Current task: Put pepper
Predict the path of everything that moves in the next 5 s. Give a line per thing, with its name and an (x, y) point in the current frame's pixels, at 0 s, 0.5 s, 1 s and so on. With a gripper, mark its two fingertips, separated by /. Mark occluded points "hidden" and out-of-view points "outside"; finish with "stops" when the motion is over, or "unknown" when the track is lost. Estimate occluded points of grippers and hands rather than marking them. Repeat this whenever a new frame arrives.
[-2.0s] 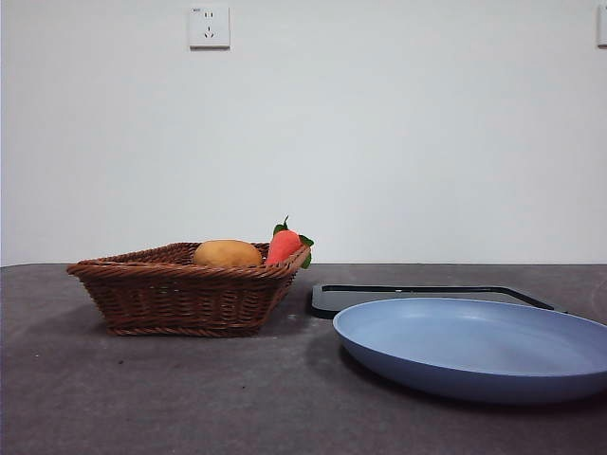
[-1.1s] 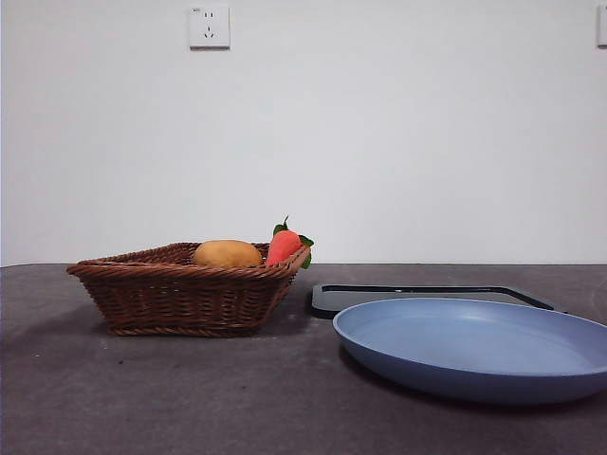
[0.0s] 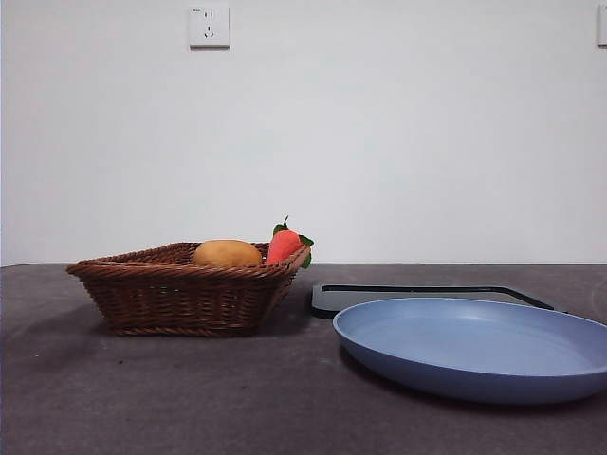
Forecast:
blue plate: (481, 350) (481, 350) (480, 349) (471, 341) (470, 182) (475, 136) (475, 136) (476, 137) (472, 165) (383, 220) (383, 225)
green pepper: hidden hidden hidden hidden hidden hidden hidden hidden (208, 120) (330, 109) (345, 186)
left gripper: outside outside outside (0, 38)/(33, 15) (138, 149)/(182, 128) (166, 259)/(211, 259) (160, 294)/(203, 294) (166, 292)/(188, 294) (180, 123)/(208, 131) (296, 113)/(332, 120) (305, 191)/(346, 197)
right gripper: outside (560, 206)/(605, 213) (549, 328)/(598, 337) (557, 320)/(567, 327) (562, 166)/(571, 173) (574, 120)/(582, 128) (574, 120)/(582, 128) (575, 121)/(583, 129) (569, 150)/(577, 156) (483, 212)/(490, 218) (483, 214)/(490, 219)

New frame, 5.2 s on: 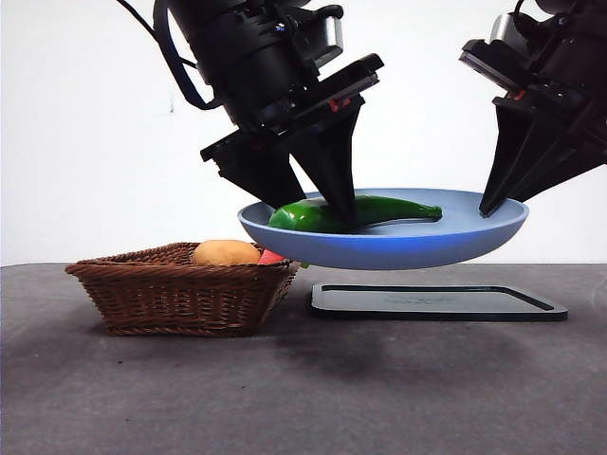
blue plate: (383, 227) (415, 229) (434, 264) (431, 286) stops
green pepper: (351, 214) (390, 217) (419, 256) (419, 279) stops
right gripper: (483, 214)/(490, 220) (508, 221)/(515, 226) (515, 258)/(520, 261) (511, 227)/(525, 233) (514, 146)/(543, 157) outside outside outside outside outside outside

